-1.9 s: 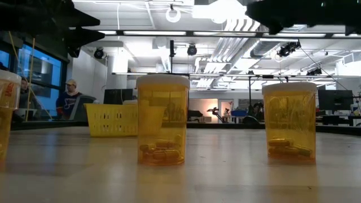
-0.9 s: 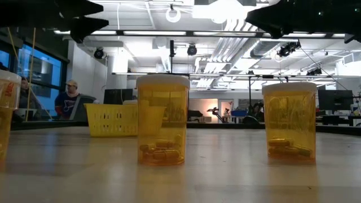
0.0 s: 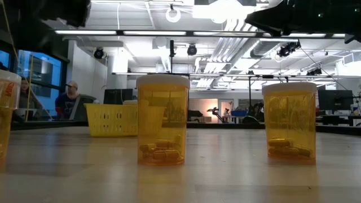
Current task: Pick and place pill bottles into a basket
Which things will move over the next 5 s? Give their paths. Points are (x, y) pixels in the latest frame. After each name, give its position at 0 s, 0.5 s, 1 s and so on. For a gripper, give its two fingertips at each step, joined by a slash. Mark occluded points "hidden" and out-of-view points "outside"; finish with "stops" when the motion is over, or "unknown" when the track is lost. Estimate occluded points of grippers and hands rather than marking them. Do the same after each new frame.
robot's left gripper: (30, 50)/(31, 9) outside outside outside (5, 76)/outside outside outside outside outside outside outside
robot's right gripper: (246, 16)/(245, 19) (245, 20)/(244, 23) (245, 26)/(244, 28) (245, 27)/(244, 28) (245, 28)/(244, 29) (245, 29)/(244, 30) stops

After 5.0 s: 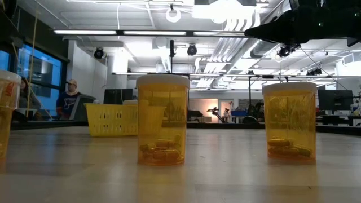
amber pill bottle with white cap: hidden hidden hidden hidden (46, 51) (104, 72) (109, 86) (111, 97) (111, 106) (111, 115) (111, 117)
robot's left gripper: outside outside outside outside (52, 51)/(40, 35) (104, 70)/(101, 63) (115, 76)/(115, 70) (104, 92)/(102, 89) (103, 99)/(100, 97) (101, 98)/(97, 96) (86, 93)/(83, 91)

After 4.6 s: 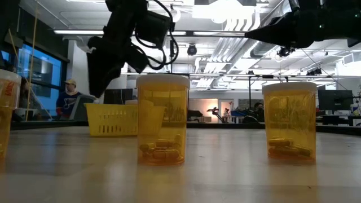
amber pill bottle with white cap: (111, 117) (111, 117) (111, 117) (111, 117) (112, 118) (114, 121) (114, 122) (114, 115) (114, 96) (115, 78) (135, 59)
robot's left gripper: (96, 96)/(91, 94) (76, 88)/(73, 86) (109, 82)/(112, 77) (119, 95)/(121, 96) (111, 108)/(110, 110) (111, 117)/(112, 119) (105, 124)/(105, 127) (101, 123)/(100, 126) (94, 109)/(92, 111) (105, 81)/(105, 81) (137, 55)/(140, 53)
robot's right gripper: (246, 35)/(244, 35) (246, 34)/(244, 34) (246, 34)/(244, 33) (246, 35)/(244, 35) (246, 36)/(244, 36) (246, 37)/(244, 36) (246, 37)/(244, 36) (246, 37)/(244, 36) (246, 37)/(244, 36) (246, 37)/(244, 37) (250, 18)/(246, 21)

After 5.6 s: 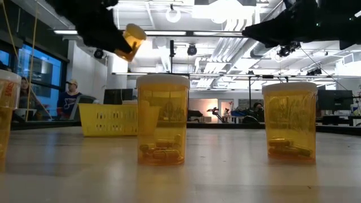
amber pill bottle with white cap: (130, 43) (130, 48) (134, 39) (137, 28) (141, 18) (144, 15) (146, 14) (148, 14) stops
robot's left gripper: (127, 55)/(131, 51) (129, 59)/(133, 55) (134, 51)/(137, 46) (139, 39)/(141, 32) (144, 31)/(146, 24) (150, 31)/(152, 23) (152, 27)/(153, 18) (152, 27)/(152, 16) (140, 26)/(137, 12) (134, 14)/outside (139, 10)/outside
robot's right gripper: (244, 29)/(242, 32) (239, 23)/(237, 27) (187, 14)/(185, 28) (154, 12)/(152, 27) (148, 0)/(145, 17) (147, 0)/(144, 17) (146, 3)/(144, 17) (146, 5)/(144, 14) stops

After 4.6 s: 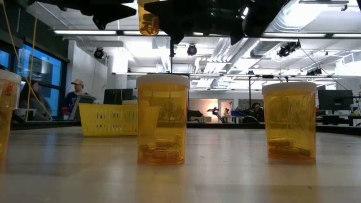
amber pill bottle with white cap: (149, 15) (149, 14) (149, 14) (149, 14) (149, 14) (149, 15) (149, 10) (144, 13) (132, 34) (119, 55) (105, 75)
robot's left gripper: (136, 13)/outside (140, 11)/outside (142, 14)/outside (146, 12)/outside (153, 15)/outside (153, 13)/(154, 1) (152, 13)/(154, 1) (147, 3)/outside (138, 35)/(140, 26) (120, 50)/(123, 44) (109, 69)/(112, 63)
robot's right gripper: (146, 7)/(144, 15) (146, 6)/(144, 15) (146, 5)/(144, 13) (146, 4)/(144, 13) (146, 4)/(145, 13) (146, 4)/(145, 12) (147, 3)/(145, 17) (150, 21)/(149, 35) (161, 28)/(163, 41) (167, 26)/(170, 38) (167, 26)/(170, 37)

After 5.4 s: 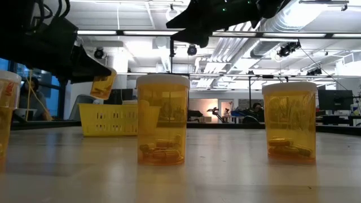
amber pill bottle with white cap: (103, 83) (107, 90) (113, 94) (110, 94) (100, 112) (99, 117) stops
robot's left gripper: (107, 77)/(111, 71) (111, 83)/(116, 78) (118, 88)/(122, 83) (114, 87)/(117, 82) (113, 91)/(116, 84) (114, 85)/(117, 78) (128, 25)/outside (131, 21)/outside (131, 21)/outside (132, 23)/outside (132, 24)/(122, 1)
robot's right gripper: (167, 25)/(170, 37) (166, 25)/(170, 36) (166, 25)/(170, 36) (166, 25)/(170, 36) (166, 25)/(170, 36) (166, 24)/(170, 35) (165, 10)/(168, 23) outside/(191, 6) outside/(245, 3) (333, 22)/(299, 53) outside/(320, 96)

